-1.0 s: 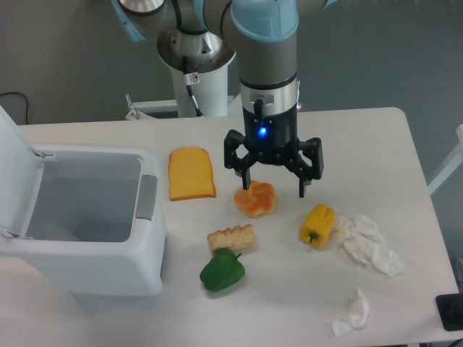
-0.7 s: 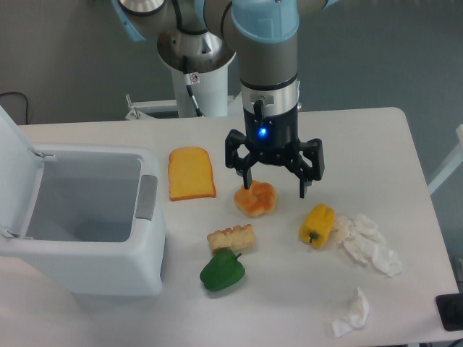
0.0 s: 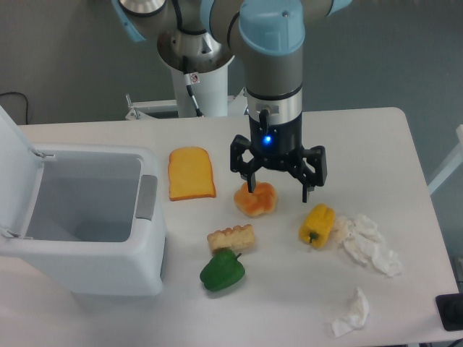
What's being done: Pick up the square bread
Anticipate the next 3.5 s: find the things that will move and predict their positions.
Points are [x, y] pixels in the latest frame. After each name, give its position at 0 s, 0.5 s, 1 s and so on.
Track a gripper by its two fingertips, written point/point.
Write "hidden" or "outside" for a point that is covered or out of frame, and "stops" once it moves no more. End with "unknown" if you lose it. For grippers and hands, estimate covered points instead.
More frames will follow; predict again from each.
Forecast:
gripper: [304, 197]/[254, 188] [294, 212]/[249, 196] [268, 228]/[234, 203] [263, 239]/[233, 212] [263, 242]/[234, 216] [260, 250]/[233, 222] [255, 249]/[230, 222] [241, 239]/[237, 235]

